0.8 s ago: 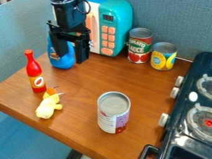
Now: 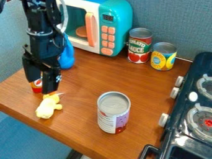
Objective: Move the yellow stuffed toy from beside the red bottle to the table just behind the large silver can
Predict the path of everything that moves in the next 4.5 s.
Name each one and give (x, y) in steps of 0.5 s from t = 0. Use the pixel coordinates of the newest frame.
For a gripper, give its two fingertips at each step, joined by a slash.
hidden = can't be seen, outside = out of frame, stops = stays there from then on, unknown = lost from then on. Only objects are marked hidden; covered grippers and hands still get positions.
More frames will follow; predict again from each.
yellow stuffed toy: (49, 104) (49, 104) (49, 104) (49, 104) (61, 93) (84, 77) (115, 77) (123, 79) (120, 80) (119, 81)
black robot gripper: (33, 81)/(48, 93) (26, 90)/(40, 101) (31, 98)/(45, 109) (37, 107)/(49, 115) (52, 96)/(60, 101) (77, 79)/(81, 82) (108, 80)/(113, 82) (117, 82)/(121, 84) (108, 83)/(118, 87) (101, 71)/(117, 79)

